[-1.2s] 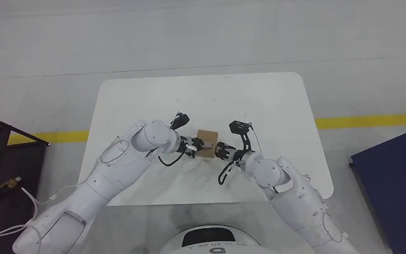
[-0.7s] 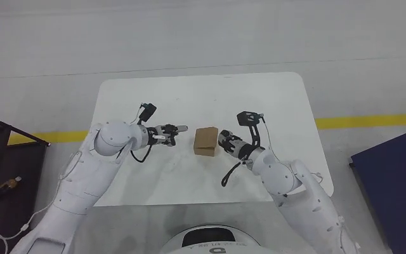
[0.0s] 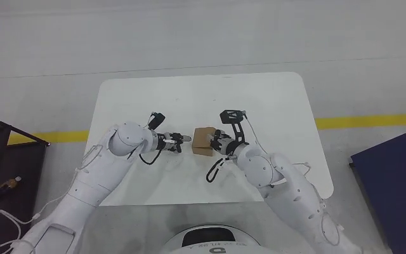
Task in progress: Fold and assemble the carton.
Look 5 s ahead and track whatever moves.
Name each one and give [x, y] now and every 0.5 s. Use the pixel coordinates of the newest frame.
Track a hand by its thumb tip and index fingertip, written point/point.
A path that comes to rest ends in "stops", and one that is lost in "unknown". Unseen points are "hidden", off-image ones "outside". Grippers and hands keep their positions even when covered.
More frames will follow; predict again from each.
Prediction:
left robot hand: [180, 152]/[191, 138] [183, 150]/[194, 138] [183, 150]/[194, 138] [182, 147]/[194, 133] [185, 149]/[197, 136] [185, 148]/[198, 135] [185, 149]/[200, 135] [185, 148]/[201, 135] [183, 147]/[200, 132] [175, 141]/[192, 121] [152, 130]/[159, 103]
right robot hand: [212, 145]/[208, 135] [210, 144]/[205, 134] [211, 144]/[209, 131] [218, 141]/[212, 132] [222, 142]/[217, 134] [222, 144]/[218, 136] [222, 145]/[218, 136] [224, 144]/[218, 135] [220, 142]/[214, 135] [219, 136]/[213, 127] [209, 136]/[210, 124]

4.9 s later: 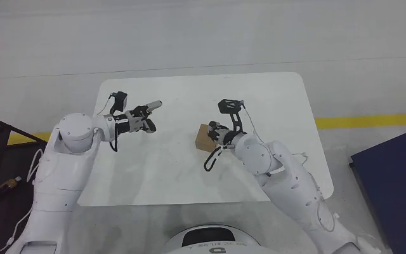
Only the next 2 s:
left robot hand: [154, 130]/[162, 103] [146, 130]/[150, 103] [139, 131]/[139, 102] stops
right robot hand: [209, 136]/[211, 124] [207, 137]/[208, 126] [204, 138]/[205, 128] [229, 138]/[231, 129] [223, 140]/[225, 131]

